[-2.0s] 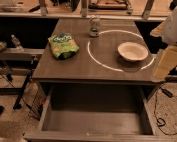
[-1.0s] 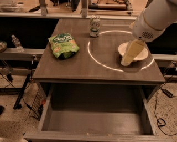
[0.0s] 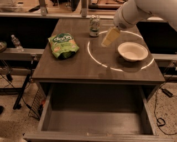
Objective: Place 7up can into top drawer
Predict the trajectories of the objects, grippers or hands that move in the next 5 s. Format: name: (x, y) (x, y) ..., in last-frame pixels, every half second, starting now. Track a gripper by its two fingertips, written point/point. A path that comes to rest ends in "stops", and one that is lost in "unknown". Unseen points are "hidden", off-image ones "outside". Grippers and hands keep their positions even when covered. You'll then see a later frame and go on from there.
green and silver 7up can: (95, 26) (95, 26) (95, 26) (94, 26) (94, 26) (94, 26) (93, 27) (92, 26) (96, 27) (100, 29) (101, 34)
robot gripper: (103, 45)/(115, 17) (102, 45)/(114, 18) (97, 42)/(111, 18) (92, 37)/(104, 18) (87, 32)/(97, 18) (84, 28)/(92, 18) (85, 27)/(90, 20) (83, 27)/(89, 18) (87, 27)/(93, 18) (91, 29)/(96, 20) (91, 35)/(97, 24)

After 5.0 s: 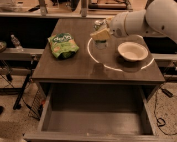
green and silver 7up can: (101, 34) (113, 46) (121, 53) (125, 59) (133, 69) (137, 81) (134, 98) (128, 105) (124, 107) (120, 107) (116, 105)
robot gripper: (91, 35)/(97, 24) (102, 48)/(109, 34) (110, 55)/(117, 39) (114, 62)/(121, 45) (122, 73)/(128, 53) (126, 85)/(132, 64) (124, 102)/(129, 83) (119, 109)/(124, 91) (115, 111)/(119, 95) (112, 111)/(116, 95) (108, 108)/(113, 93)

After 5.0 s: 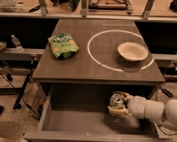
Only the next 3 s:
robot gripper: (108, 108)/(113, 93) (109, 117)/(119, 88) (113, 117)/(124, 85) (119, 112)/(128, 88) (128, 106)/(131, 95) (137, 99)/(137, 96) (147, 89)/(147, 86)

